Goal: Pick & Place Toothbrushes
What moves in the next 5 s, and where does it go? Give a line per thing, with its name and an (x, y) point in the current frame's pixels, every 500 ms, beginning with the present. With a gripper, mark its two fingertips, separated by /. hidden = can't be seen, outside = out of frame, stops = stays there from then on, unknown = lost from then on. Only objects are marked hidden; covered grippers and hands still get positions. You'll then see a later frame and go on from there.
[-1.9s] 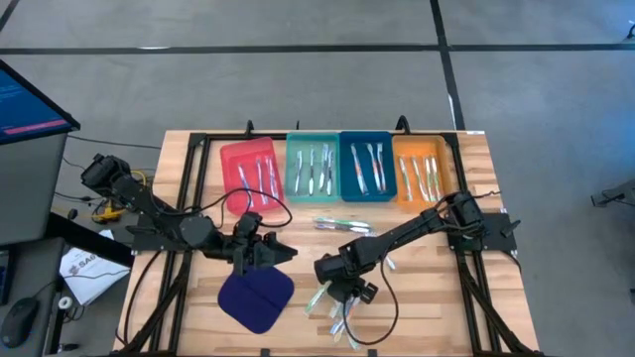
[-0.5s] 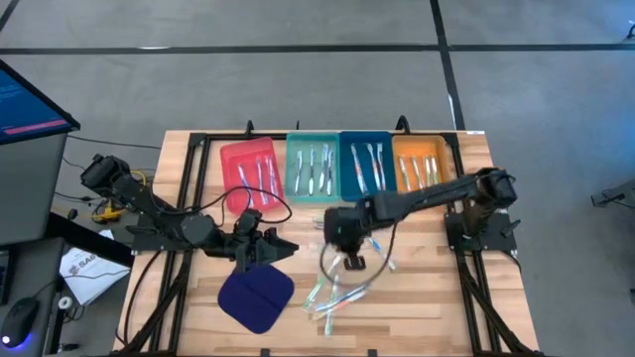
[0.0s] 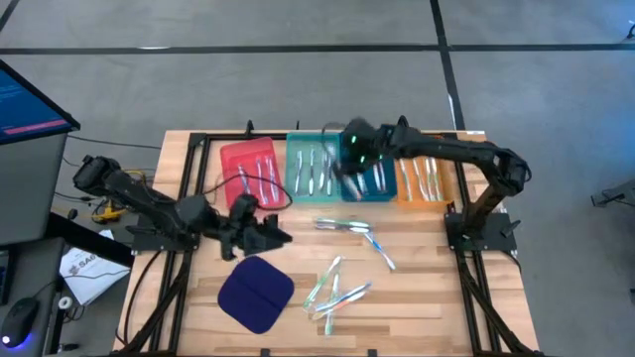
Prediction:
robot's left gripper: (293, 241)/(284, 246) (263, 225)/(249, 232) (262, 230)/(249, 236) (261, 232)/(247, 238) (261, 232)/(247, 237) (259, 236)/(244, 242) (258, 237)/(244, 242) (256, 241)/(241, 246) (258, 242)/(243, 247) (263, 245)/(250, 250) (264, 246)/(252, 252)
robot's right gripper: (340, 173)/(340, 172) (350, 156)/(351, 156) (351, 165)/(352, 165) (350, 163)/(351, 163) (348, 166)/(352, 166) (343, 162)/(354, 160) (333, 140)/(342, 136) (328, 154)/(335, 149) (323, 194)/(327, 185) (335, 219)/(337, 208) (338, 253)/(339, 242)

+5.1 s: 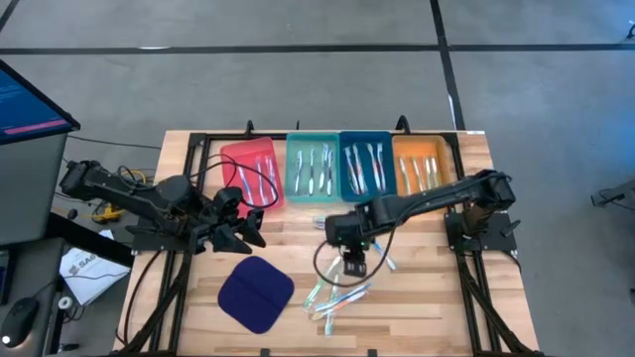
robot's left gripper: (265, 247)/(252, 252) (265, 247)/(252, 253) (267, 246)/(255, 252) (300, 233)/(296, 241) (311, 214)/(310, 221) (311, 203)/(311, 209) (310, 201)/(311, 208) (310, 203)/(311, 209) stops
robot's right gripper: (345, 259)/(346, 248) (362, 250)/(367, 242) (371, 241)/(378, 237) (387, 242)/(390, 234) (392, 238)/(387, 225) (391, 240)/(382, 231) (389, 250)/(379, 243) (387, 252)/(376, 244) (379, 255)/(367, 250) stops

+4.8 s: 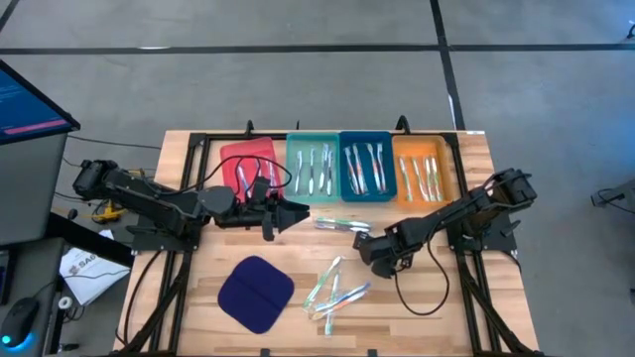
wrapped blue and white toothbrush: hidden (377, 256) (370, 251) (360, 224) (349, 184) (333, 165) (317, 146) (310, 144) (308, 153) stops
robot's left gripper: (310, 209)/(310, 214) (309, 206)/(310, 212) (309, 203)/(310, 208) (309, 200)/(310, 206) (301, 177)/(299, 178) (290, 157)/(288, 162) (291, 151)/(287, 155) (296, 157)/(292, 149) (292, 166)/(288, 153) (299, 177)/(298, 162) (308, 160)/(306, 145)
robot's right gripper: (379, 256)/(368, 252) (378, 253)/(377, 252) (374, 253)/(373, 252) (357, 244)/(357, 244) (336, 182)/(336, 181) (313, 144)/(313, 143) (307, 135)/(307, 135) (306, 139)/(306, 138) (304, 157)/(304, 156) stops

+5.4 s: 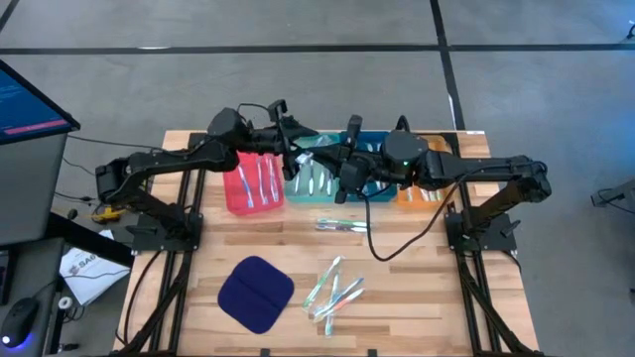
wrapped blue and white toothbrush: (311, 152) (311, 153) (311, 154) (311, 155) (310, 154) (310, 153) (308, 147) (306, 143) (306, 135) (301, 148) (280, 163)
robot's left gripper: (321, 150)/(319, 135) (322, 152)/(320, 139) (323, 155)/(323, 153) (322, 155)/(322, 153) (322, 155)/(321, 154) (320, 153)/(320, 152) (318, 145)/(318, 144) (315, 137)/(314, 136) (311, 127)/(311, 126) (309, 144)/(309, 143) (282, 162)/(282, 162)
robot's right gripper: (307, 154)/(307, 153) (307, 154)/(307, 153) (307, 158)/(307, 155) (306, 159)/(307, 154) (306, 161)/(308, 151) (305, 166)/(310, 145) (304, 169)/(310, 148) (307, 170)/(313, 151) (332, 167)/(338, 151) (328, 176)/(335, 162) (323, 176)/(330, 163)

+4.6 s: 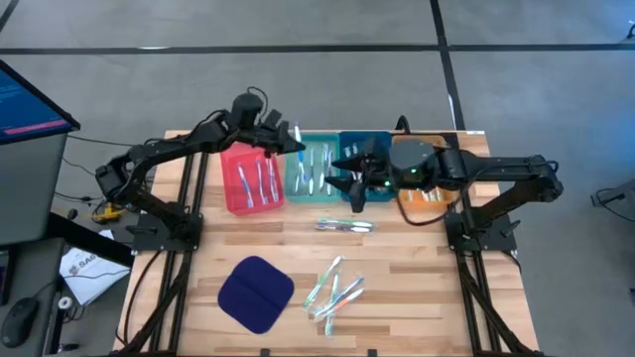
wrapped blue and white toothbrush: (300, 152) (275, 166) (255, 182) (249, 184) (246, 185) (245, 185) (245, 185) (245, 185) hidden hidden (245, 185)
robot's left gripper: (305, 148)/(305, 148) (276, 161)/(277, 161) (252, 170)/(253, 170) (246, 177)/(247, 176) (249, 175)/(250, 175) (250, 174)/(253, 174) (246, 174)/(258, 172) (247, 165)/(260, 164) (265, 166)/(271, 170) (271, 194)/(274, 201) (287, 221)/(287, 229)

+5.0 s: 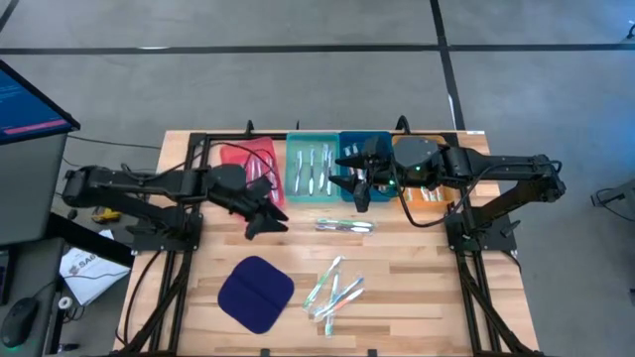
robot's left gripper: (287, 221)/(287, 229) (298, 219)/(293, 229) (297, 221)/(293, 231) (298, 221)/(294, 231) (297, 209)/(294, 220) (294, 179)/(297, 188) (293, 168)/(297, 176) stops
robot's right gripper: (329, 178)/(335, 162) (324, 149)/(329, 135) (343, 222)/(346, 208) (340, 254)/(343, 241) (337, 277)/(337, 268) (353, 249)/(352, 238) (346, 241)/(346, 230) (347, 239)/(347, 229) (348, 238)/(348, 229) (350, 235)/(351, 232) (352, 237)/(352, 237)

